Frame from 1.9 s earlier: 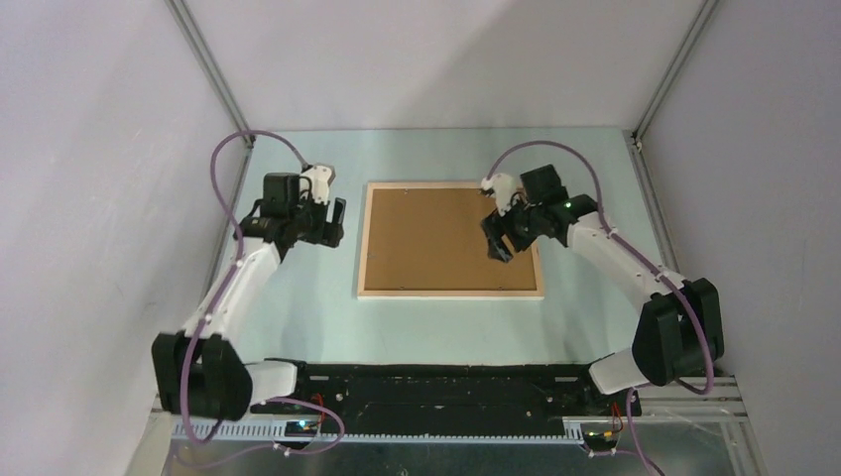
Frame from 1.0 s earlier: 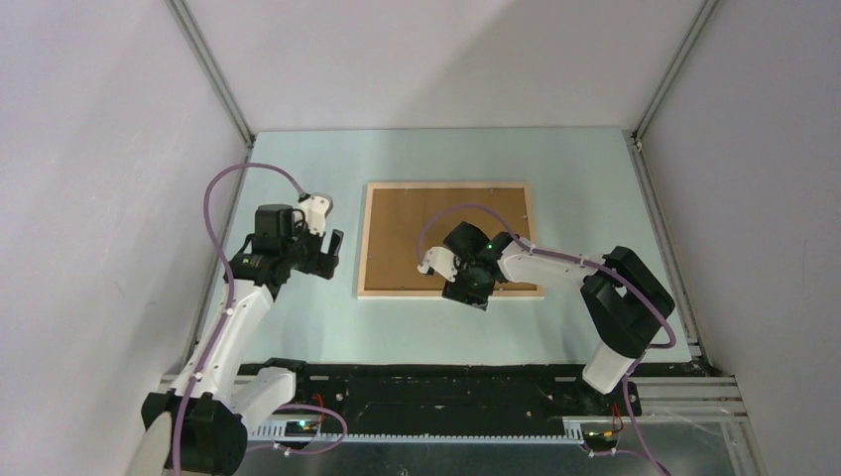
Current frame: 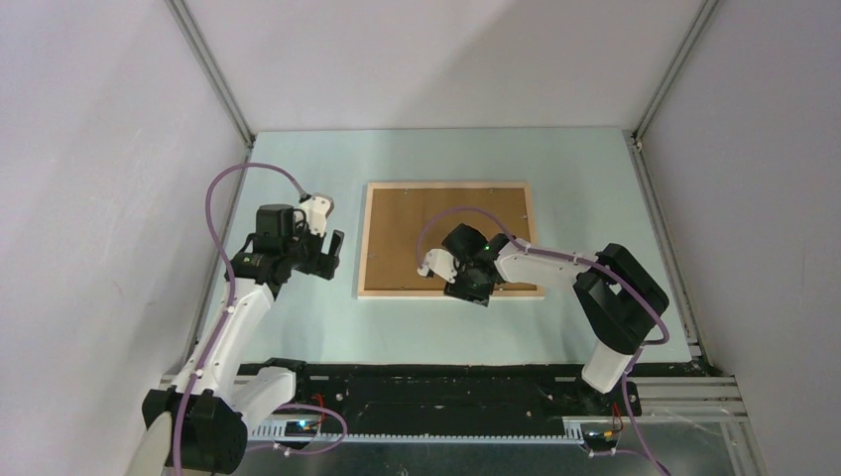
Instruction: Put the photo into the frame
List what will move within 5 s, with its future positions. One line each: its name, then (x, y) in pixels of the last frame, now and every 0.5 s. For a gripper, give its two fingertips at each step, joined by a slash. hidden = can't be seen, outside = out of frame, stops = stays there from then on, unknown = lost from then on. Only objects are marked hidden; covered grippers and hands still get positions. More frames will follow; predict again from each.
wooden picture frame with pier photo: (449, 239) (450, 236) (455, 237) (460, 240) (464, 237) (469, 237) (471, 236) (467, 235) (457, 234) (447, 238) (443, 239)
robot's left gripper: (304, 249)/(337, 261) (304, 249)/(337, 262) (309, 247)/(342, 264) (349, 236)/(372, 268) (390, 236)/(398, 275) (417, 240)/(418, 269) (420, 248)/(419, 256) (417, 247)/(417, 256) (405, 247)/(405, 256) (395, 244)/(396, 254) (395, 243)/(395, 252)
robot's right gripper: (478, 300)/(481, 283) (479, 294)/(480, 289) (480, 291)/(480, 291) (483, 294)/(483, 293) (484, 280)/(484, 280) (489, 274)/(489, 273) (492, 273)/(493, 272) (495, 267)/(501, 256) (498, 265)/(511, 239) (496, 279)/(504, 246) (494, 263)/(502, 230)

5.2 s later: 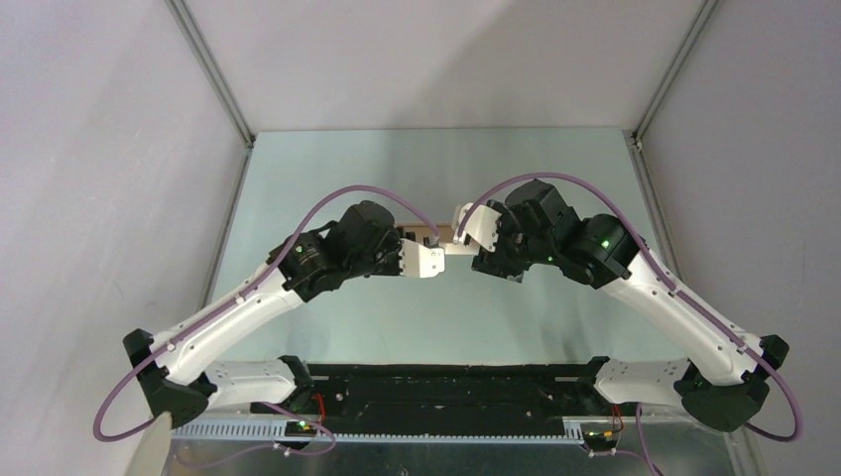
wooden picture frame with pier photo: (442, 239) (440, 241) (440, 241) (440, 241) (441, 239) (442, 236) (442, 233) (445, 224) (464, 211) (477, 212) (482, 226)
robot's left gripper: (394, 242)/(395, 251) (393, 241)/(394, 250) (394, 242)/(395, 252) (393, 242)/(394, 251) (392, 242)/(393, 252) (391, 234)/(394, 256) (378, 211)/(391, 256) (333, 196)/(358, 239) (336, 200)/(361, 242) (344, 205)/(367, 247) (349, 210)/(370, 251)
robot's right gripper: (493, 262)/(500, 229) (481, 260)/(488, 229) (470, 254)/(475, 229) (469, 252)/(473, 232) (468, 252)/(470, 239) (468, 257)/(470, 245) (469, 255)/(470, 244) (460, 219)/(464, 211) (479, 191)/(485, 187) (507, 183)/(512, 183) (524, 210)/(528, 212)

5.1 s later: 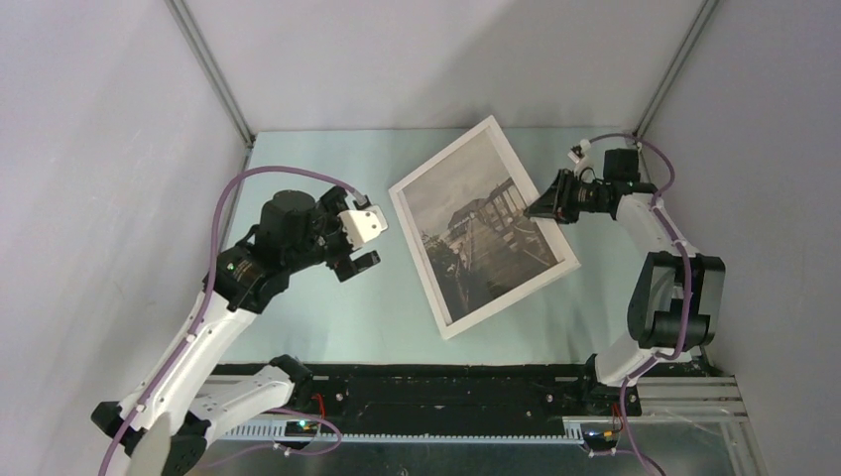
wooden picture frame with pier photo: (482, 227) (481, 238) (481, 246) (480, 249) (478, 252) (474, 255) (454, 254) (439, 252) stops
robot's left gripper: (349, 210)/(371, 252) (356, 219)/(375, 260) (368, 228)/(387, 265) (369, 224)/(389, 261) (368, 225)/(388, 261) (365, 224)/(386, 259) (347, 226)/(372, 256) (321, 237)/(352, 256) (307, 238)/(341, 250) (294, 221)/(331, 230) (277, 218)/(319, 224)
robot's right gripper: (525, 213)/(528, 215) (527, 231)/(530, 234) (527, 242)/(536, 249) (529, 249)/(543, 258) (534, 255)/(549, 264) (527, 262)/(543, 268) (506, 269)/(520, 273) (492, 269)/(505, 272) (493, 259)/(511, 262) (541, 220)/(564, 227) (571, 218)/(597, 225)

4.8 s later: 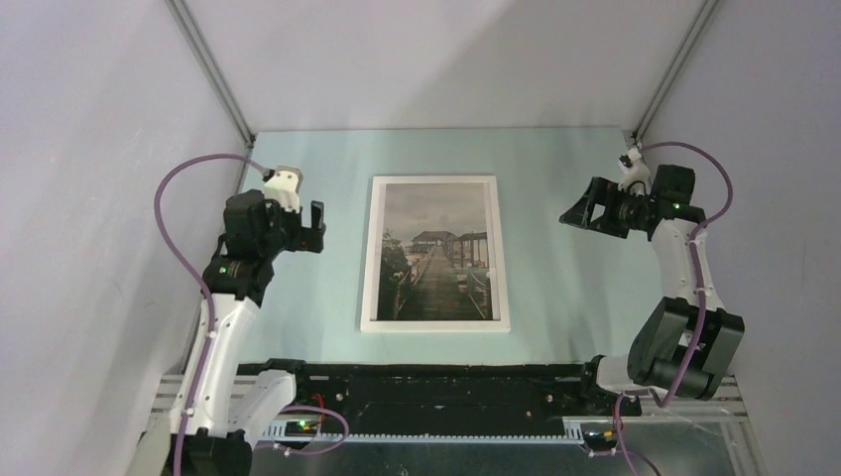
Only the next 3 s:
robot's left gripper: (283, 218)/(323, 225) (268, 218)/(311, 221) (262, 230)/(305, 229) stops
robot's right gripper: (562, 218)/(588, 225) (580, 217)/(611, 221) (577, 232)/(613, 230) (580, 237)/(617, 234) stops

